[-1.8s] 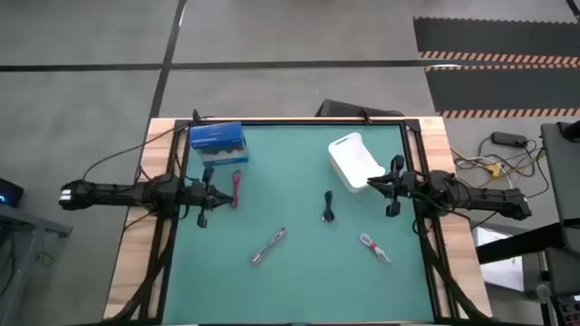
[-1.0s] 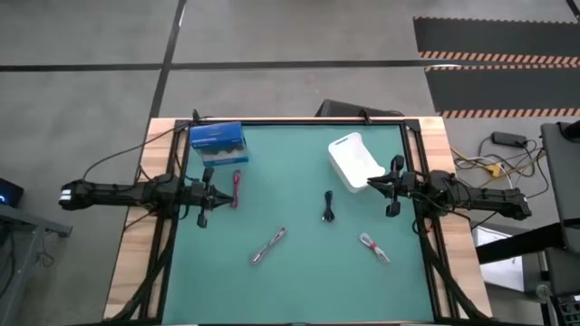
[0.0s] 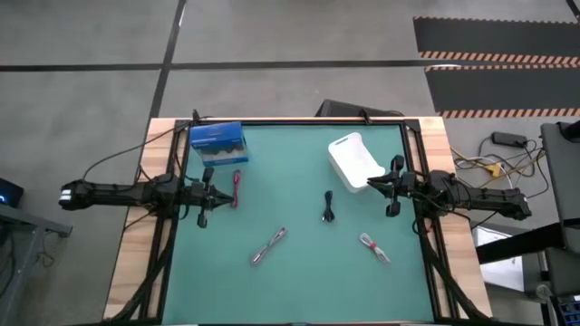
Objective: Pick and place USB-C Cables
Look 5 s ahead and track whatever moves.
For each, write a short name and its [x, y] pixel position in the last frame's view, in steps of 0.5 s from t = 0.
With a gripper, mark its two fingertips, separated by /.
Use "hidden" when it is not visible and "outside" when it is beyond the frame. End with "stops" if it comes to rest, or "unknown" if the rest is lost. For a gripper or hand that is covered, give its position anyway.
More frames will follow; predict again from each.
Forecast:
robot's left gripper: [235, 202]/[235, 202] [235, 202]/[235, 202] [235, 202]/[235, 202] [235, 202]/[235, 202] [235, 200]/[235, 200] [225, 187]/[225, 187] [212, 186]/[212, 186] [223, 184]/[223, 184] [264, 191]/[264, 191] [290, 204]/[290, 204] [264, 212]/[264, 212]
robot's right gripper: [366, 184]/[366, 183] [366, 184]/[366, 183] [366, 184]/[366, 183] [366, 184]/[366, 183] [366, 184]/[366, 183] [371, 176]/[371, 175] [376, 169]/[375, 168] stops

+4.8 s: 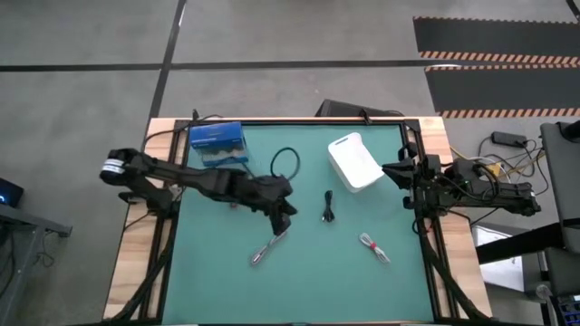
robot's left gripper: [296, 211]/[296, 211] [235, 207]/[235, 207] [239, 214]/[239, 214] [266, 242]/[266, 242] [263, 236]/[266, 241] [264, 230]/[266, 240] [269, 234]/[271, 244] [269, 239]/[271, 245] [269, 243]/[269, 244] [276, 240]/[276, 241] [295, 234]/[295, 235]

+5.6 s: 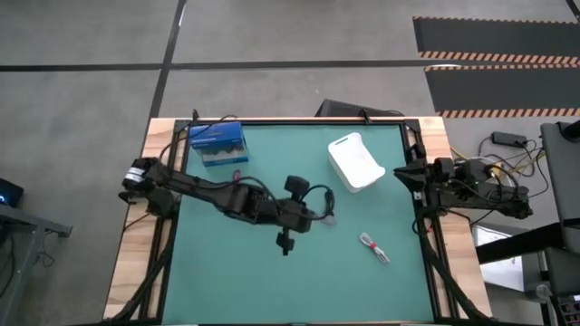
grey coiled USB-C cable: [321, 218] [329, 198] [338, 177] [334, 172] [329, 170] [329, 168] [335, 169] [343, 172] [343, 174] [344, 179] [345, 184]
robot's left gripper: [313, 213]/[313, 214] [336, 190]/[336, 191] [344, 170]/[344, 171] [334, 170]/[334, 170] [334, 169]/[334, 170] [334, 166]/[334, 167] [337, 167]/[337, 168] [347, 172]/[347, 173] [345, 174]/[345, 175] [345, 179]/[345, 180] [347, 188]/[347, 189]
robot's right gripper: [386, 174]/[385, 173] [386, 174]/[386, 173] [386, 174]/[386, 173] [386, 174]/[385, 173] [385, 174]/[385, 173] [386, 174]/[385, 172] [386, 173]/[385, 172] [385, 174]/[385, 173] [384, 175]/[384, 174] [379, 179]/[379, 178] [365, 183]/[364, 176]

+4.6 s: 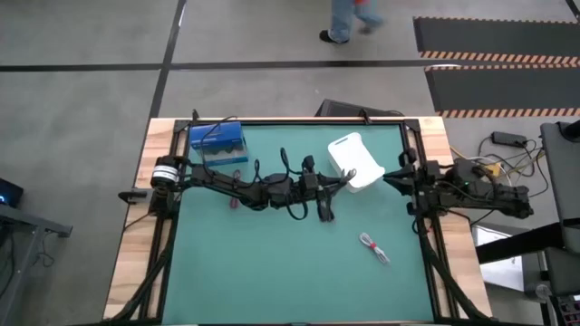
grey coiled USB-C cable: [344, 180] [345, 185] [345, 187] [345, 187] [345, 187] [345, 187] [343, 178] [347, 165] [353, 157] [359, 159] [358, 161]
robot's left gripper: [345, 181]/[346, 182] [347, 188]/[347, 189] [347, 187]/[347, 188] [347, 189]/[347, 190] [347, 189]/[347, 190] [346, 187]/[347, 192] [331, 187]/[332, 200] [303, 176]/[305, 190] [288, 169]/[290, 183] stops
robot's right gripper: [376, 180]/[376, 179] [362, 183]/[361, 174] [351, 190]/[349, 176] [348, 192]/[346, 179] [344, 190]/[342, 180] [342, 185]/[342, 184] [339, 172]/[339, 172] [338, 149]/[339, 148] [339, 148]/[339, 148] [346, 148]/[347, 148] [346, 150]/[347, 149]

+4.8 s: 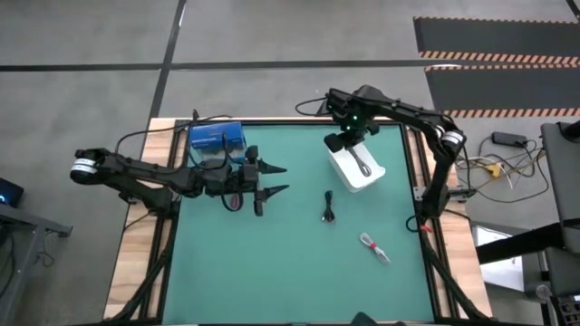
grey coiled USB-C cable: [359, 160] [358, 162] [356, 163] [355, 164] [351, 168] stops
robot's left gripper: [287, 171]/[289, 185] [287, 171]/[289, 185] [287, 171]/[289, 185] [287, 171]/[289, 185] [287, 171]/[289, 185] [287, 172]/[288, 185] [284, 173]/[286, 186] [279, 172]/[283, 184] [279, 174]/[283, 185] [263, 184]/[269, 192] [232, 186]/[241, 192]
robot's right gripper: [346, 149]/[346, 149] [346, 151]/[347, 150] [344, 153]/[344, 152] [342, 154]/[343, 154] [339, 156]/[343, 154] [341, 152]/[346, 148] [332, 155]/[336, 150] [315, 184]/[317, 179] [319, 209]/[319, 205] stops

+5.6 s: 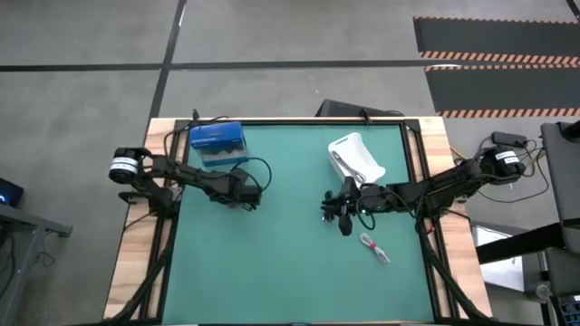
magenta coiled USB-C cable: [236, 188] hidden [274, 193] [293, 202] [297, 198] [304, 196] [304, 195] [304, 195] [305, 195] hidden hidden
robot's left gripper: [233, 187]/[238, 190] [240, 187]/[240, 188] [283, 191]/[283, 192] [297, 204]/[297, 205] [303, 197]/[303, 198] [308, 195]/[309, 196] [308, 192]/[308, 193] [308, 192]/[308, 193] [307, 189]/[308, 198] [298, 190]/[299, 203] [287, 171]/[291, 185]
robot's right gripper: [320, 207]/[321, 204] [320, 207]/[321, 204] [318, 204]/[318, 201] [317, 201]/[317, 190] [319, 196]/[320, 183] [307, 198]/[308, 185] [305, 193]/[306, 186] [305, 189]/[305, 189] [305, 190]/[305, 190] [311, 182]/[311, 182] [331, 157]/[331, 157]

